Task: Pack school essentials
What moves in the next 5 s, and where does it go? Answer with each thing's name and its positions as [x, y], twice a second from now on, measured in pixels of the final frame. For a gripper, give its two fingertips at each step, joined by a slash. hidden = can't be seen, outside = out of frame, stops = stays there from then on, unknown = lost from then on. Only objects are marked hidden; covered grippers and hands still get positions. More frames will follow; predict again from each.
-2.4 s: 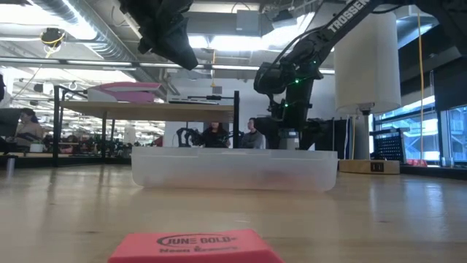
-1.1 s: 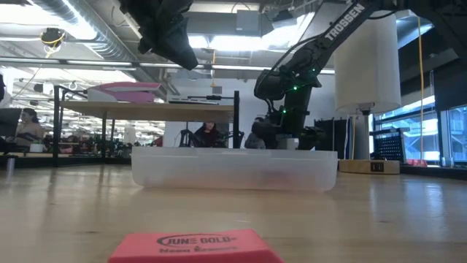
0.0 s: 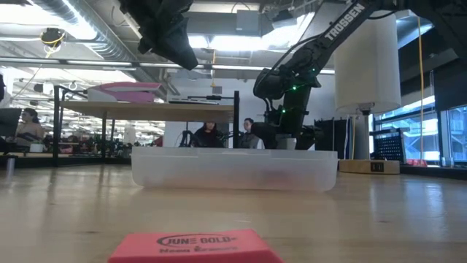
yellow and green crayon box: hidden hidden hidden hidden hidden hidden hidden [289, 107] [269, 85] [249, 63] [231, 57]
robot's left gripper: [192, 68]/[196, 66] [192, 68]/[196, 66] [192, 68]/[196, 66] [192, 68]/[196, 66] [192, 68]/[196, 66] [192, 68]/[196, 66] [192, 68]/[195, 66] [191, 68]/[195, 66] [182, 66]/[184, 63] [170, 62]/[171, 59] [168, 50]/[168, 46]
robot's right gripper: [269, 162]/[295, 161] [273, 164]/[298, 161] [274, 164]/[296, 162] [280, 167]/[301, 164] [283, 165]/[305, 163] [291, 159]/[309, 157] [301, 129]/[317, 128] [300, 102]/[307, 105] [297, 88]/[297, 93] [275, 49]/[275, 69] [266, 51]/[257, 73]

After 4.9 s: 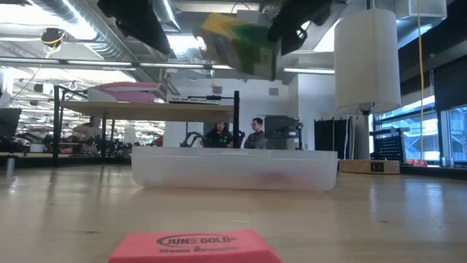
yellow and green crayon box: [233, 46] [222, 99] [211, 126] [207, 136] [206, 135] [205, 135] [203, 136] [202, 157] [202, 162] stops
robot's left gripper: [168, 53]/[168, 50] [165, 44]/[164, 40] stops
robot's right gripper: [268, 41]/[260, 64] [259, 100]/[247, 109] [248, 139]/[239, 142] [244, 144]/[234, 146] [243, 144]/[234, 146] [243, 143]/[234, 146] [234, 139]/[231, 145] [229, 135]/[225, 141] [229, 130]/[225, 141] [241, 72]/[230, 101] [277, 26]/[252, 66]

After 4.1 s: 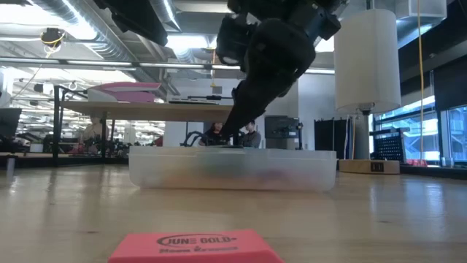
robot's left gripper: [166, 44]/[165, 39] [165, 44]/[164, 39] [166, 44]/[165, 39] [165, 44]/[165, 39] [166, 44]/[165, 39] [162, 40]/[160, 34] outside outside [120, 22]/[106, 2] [119, 25]/[105, 5] [122, 19]/[104, 1]
robot's right gripper: [229, 124]/[224, 136] [248, 54]/[233, 89] [287, 31]/[262, 70] [304, 29]/[275, 71] [366, 11]/[311, 68] outside/[378, 71] outside/[409, 75] outside/[430, 63] outside/[441, 67] outside/[458, 65] outside/[458, 65]

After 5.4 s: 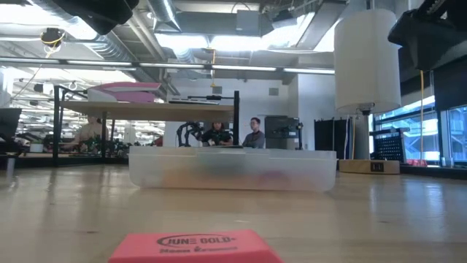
robot's right gripper: outside/[430, 68] outside/[425, 52] outside/[432, 62] outside/[443, 76] outside/[456, 89] outside outside outside outside outside outside

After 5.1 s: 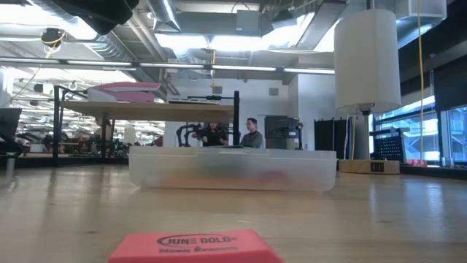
pale pink block: hidden hidden hidden hidden hidden [466, 191] [360, 115] [298, 110] [286, 130] [289, 142] [290, 143]
robot's left gripper: [122, 19]/[104, 1] [121, 19]/[104, 1] [122, 19]/[104, 1] [122, 19]/[104, 1] [122, 19]/[104, 1] [125, 21]/[108, 3] [124, 21]/[108, 3] [133, 26]/[120, 10] [166, 56]/[163, 47] stops
robot's right gripper: outside outside outside outside outside outside [362, 116]/[340, 130] [277, 120]/[268, 122] [278, 138]/[264, 137] [284, 156]/[267, 153] [285, 157]/[269, 154]

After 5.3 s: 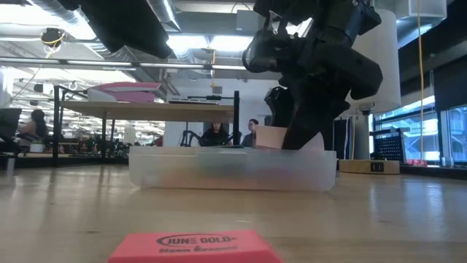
pale pink block: [290, 143] [290, 143] [289, 143] [285, 142] [281, 141] [280, 147] [282, 151] [286, 154] [285, 157] stops
robot's left gripper: [167, 55]/[164, 46] [171, 62]/[169, 55] stops
robot's right gripper: [284, 157]/[270, 155] [284, 157]/[270, 155] [284, 156]/[269, 155] [274, 153]/[263, 151] [274, 154]/[264, 151] [275, 154]/[264, 150] [278, 156]/[263, 150] [282, 159]/[273, 156] [282, 158]/[270, 156] [282, 150]/[262, 150] [276, 110]/[259, 120]

